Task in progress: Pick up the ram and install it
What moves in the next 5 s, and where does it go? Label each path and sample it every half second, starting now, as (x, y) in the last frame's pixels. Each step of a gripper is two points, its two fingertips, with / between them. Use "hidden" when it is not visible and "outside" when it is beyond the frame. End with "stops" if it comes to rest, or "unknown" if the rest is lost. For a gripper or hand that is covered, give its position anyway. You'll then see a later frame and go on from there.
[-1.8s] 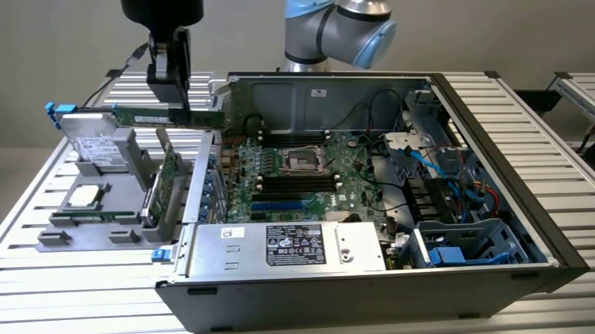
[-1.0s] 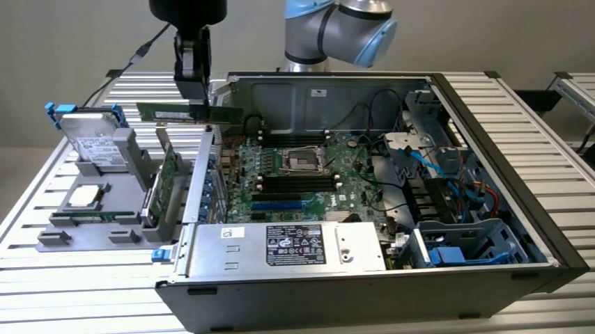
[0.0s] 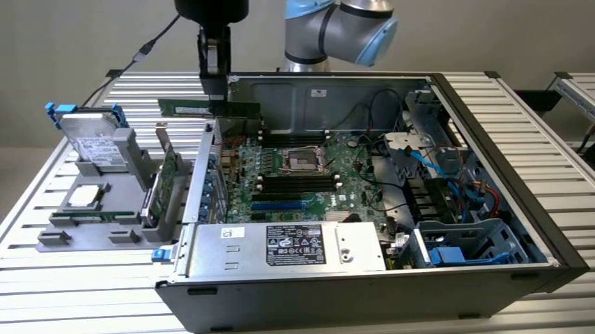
green RAM stick: (209, 109) (220, 107) (232, 106) (244, 106) (256, 105) (268, 105) (279, 104) (291, 104) (296, 107) (299, 111) (300, 115)
gripper: (221, 108)/(220, 110) (231, 107)/(231, 108) (243, 106)/(243, 107) (254, 105)/(254, 106) (265, 104)/(266, 105) (277, 103)/(278, 104) (290, 102)/(290, 104) (301, 103)/(301, 104) (306, 105)/(306, 106) (307, 109)/(307, 111) (307, 114)/(308, 115)

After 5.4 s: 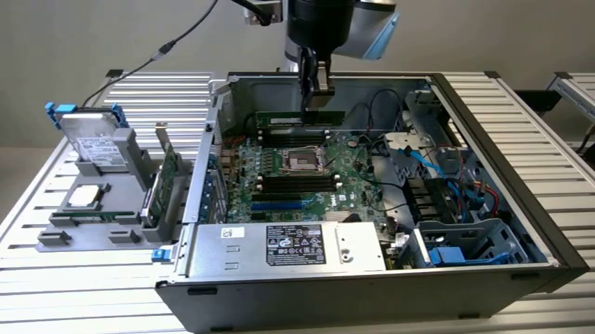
green RAM stick: (300, 119) (301, 122) (302, 127) (302, 131) (302, 135) (303, 139) (303, 142) (303, 146) stops
gripper: (308, 117)/(308, 119) (309, 122)/(309, 123) (309, 126)/(310, 127) (309, 130)/(309, 132) (309, 135)/(309, 136) (309, 138)/(309, 139) (309, 141)/(310, 142) (309, 145)/(310, 146) stops

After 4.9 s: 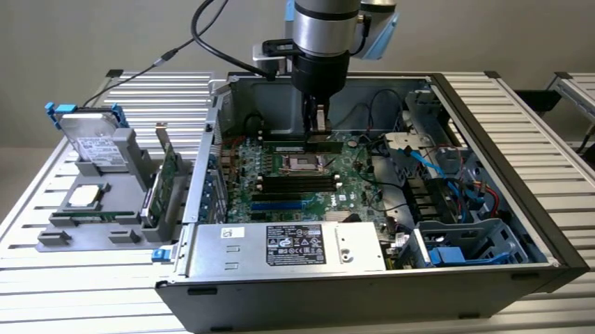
green RAM stick: (303, 148) (303, 148) (303, 150) (303, 154) (302, 159) (301, 163) (301, 166) (301, 169) (300, 172) stops
gripper: (309, 147)/(310, 148) (309, 147)/(310, 148) (309, 149)/(309, 150) (309, 153)/(309, 154) (308, 157)/(308, 158) (307, 162)/(307, 163) (306, 166)/(306, 168) (306, 170)/(306, 171) stops

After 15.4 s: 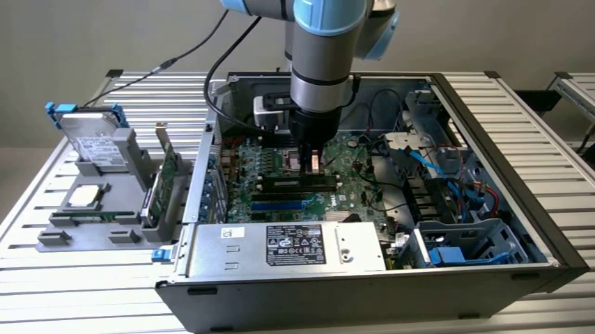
gripper: (305, 180)/(305, 182) (304, 180)/(304, 182) (304, 180)/(304, 182) (304, 181)/(304, 182) (304, 181)/(304, 182) (304, 181)/(304, 182) (304, 181)/(304, 183) (304, 177)/(305, 186) (303, 172)/(306, 187) (303, 168)/(306, 183) (303, 166)/(306, 181)

